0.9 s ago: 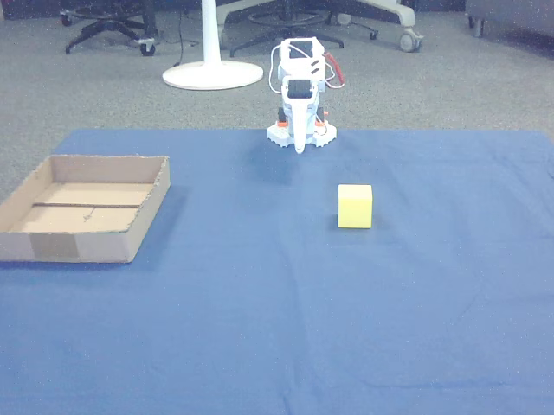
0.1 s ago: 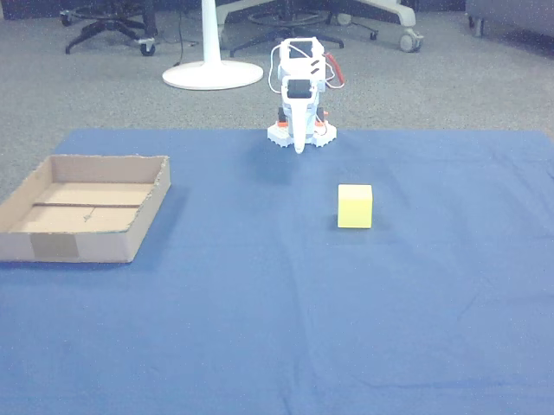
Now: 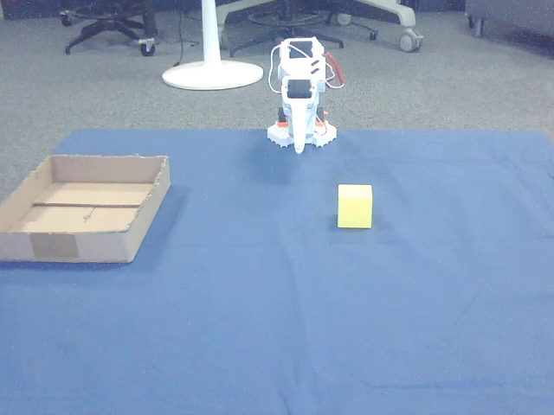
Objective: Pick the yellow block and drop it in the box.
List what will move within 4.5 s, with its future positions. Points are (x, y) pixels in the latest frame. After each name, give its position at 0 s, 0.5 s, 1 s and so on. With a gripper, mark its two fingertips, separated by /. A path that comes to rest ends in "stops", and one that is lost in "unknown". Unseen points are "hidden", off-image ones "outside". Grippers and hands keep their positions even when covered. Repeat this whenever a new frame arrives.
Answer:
yellow block: (355, 206) (355, 206) (355, 206) (356, 202) (263, 187) (146, 168) (86, 179) (74, 197) stops
white robot gripper: (299, 152)/(299, 149) (316, 83)/(314, 89) (361, 194)/(353, 190) (357, 211)/(351, 201) (256, 195)/(262, 187) (131, 171)/(151, 166) (154, 109)/(171, 109) (262, 102)/(266, 102) (301, 150)/(301, 147) (303, 152)/(303, 149)

